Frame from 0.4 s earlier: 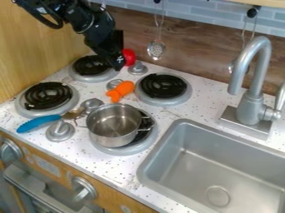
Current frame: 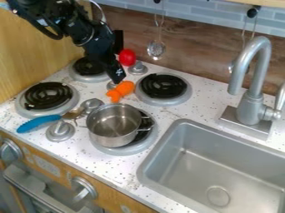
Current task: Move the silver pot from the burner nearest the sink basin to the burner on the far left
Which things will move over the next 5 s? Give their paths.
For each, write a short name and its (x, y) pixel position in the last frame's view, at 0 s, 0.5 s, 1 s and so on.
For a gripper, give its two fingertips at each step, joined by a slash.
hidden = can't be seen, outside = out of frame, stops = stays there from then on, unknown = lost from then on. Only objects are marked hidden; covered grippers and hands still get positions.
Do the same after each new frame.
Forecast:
silver pot: (114, 125) (113, 124) (112, 124) (108, 125) (92, 132) (85, 135) (88, 129) (98, 113) (103, 77) (82, 62) (45, 69)
black robot gripper: (119, 82)/(114, 72) (109, 108)/(107, 93) (99, 135)/(100, 115) (92, 156)/(95, 133) (99, 155)/(97, 135) (99, 160)/(96, 146) (95, 161)/(94, 153) (93, 151)/(94, 143) (100, 114)/(103, 107) (87, 87)/(87, 82) (55, 89)/(54, 83)

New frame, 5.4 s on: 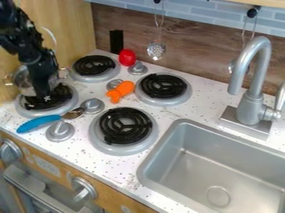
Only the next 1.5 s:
silver pot: (37, 80) (36, 90) (38, 91) (39, 91)
black robot gripper: (47, 101)/(46, 94) (46, 107)/(46, 99) (47, 96)/(48, 89) (47, 86)/(51, 79)

